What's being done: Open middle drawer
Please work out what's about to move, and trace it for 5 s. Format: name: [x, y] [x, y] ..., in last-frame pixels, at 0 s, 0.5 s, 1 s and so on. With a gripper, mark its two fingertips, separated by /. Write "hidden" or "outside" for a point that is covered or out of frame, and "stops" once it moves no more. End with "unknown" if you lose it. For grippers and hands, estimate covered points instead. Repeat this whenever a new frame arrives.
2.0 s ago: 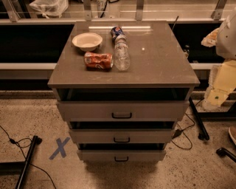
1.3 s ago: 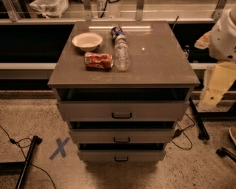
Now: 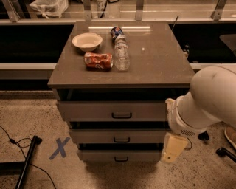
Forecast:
robot gripper with yellow fingers: [166, 101]/[165, 162] [159, 107]/[161, 167] [153, 124]/[156, 178] [152, 133]/[152, 183] [152, 134]/[150, 180] [152, 131]/[148, 173] [152, 128]/[146, 166] [149, 124]/[141, 158] [145, 124]/[138, 151] [142, 125]/[137, 148] [142, 128]/[137, 150]

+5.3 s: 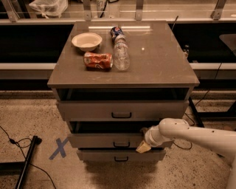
robot gripper with yellow fingers: [141, 130]/[138, 151] [144, 130]/[140, 157] [147, 129]/[143, 163] [148, 129]/[145, 165] [146, 130]/[144, 162] [145, 132]/[144, 161] [145, 133]/[145, 164] [145, 133]/[146, 165] [144, 133]/[147, 164] [144, 133]/[148, 163] [145, 136]/[151, 166]

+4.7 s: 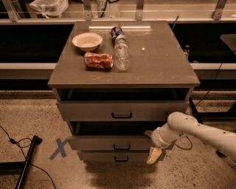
grey drawer with black handle: [122, 137] [122, 140] [122, 142] [122, 143] [122, 144] stops
robot gripper with yellow fingers: [144, 133]/[148, 163] [146, 138]/[152, 168] [147, 144]/[156, 172] [150, 139]/[159, 172] [152, 134]/[161, 172] [153, 132]/[161, 167] [150, 134]/[152, 152] [147, 138]/[147, 144] [145, 141]/[145, 145] [143, 144]/[144, 147] [142, 146]/[143, 149]

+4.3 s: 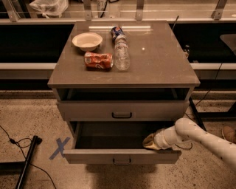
grey drawer with black handle: [122, 144] [122, 145] [122, 146] [122, 147] [122, 148] [122, 149] [122, 149] [122, 150] [122, 153] stops
robot gripper with yellow fingers: [143, 143]/[144, 146] [142, 145]/[143, 148] [141, 147]/[142, 150] [141, 149]/[142, 152] [141, 149]/[142, 153] [141, 150]/[142, 153] [138, 150]/[139, 153] [136, 154]/[137, 157] [134, 160]/[135, 164] stops

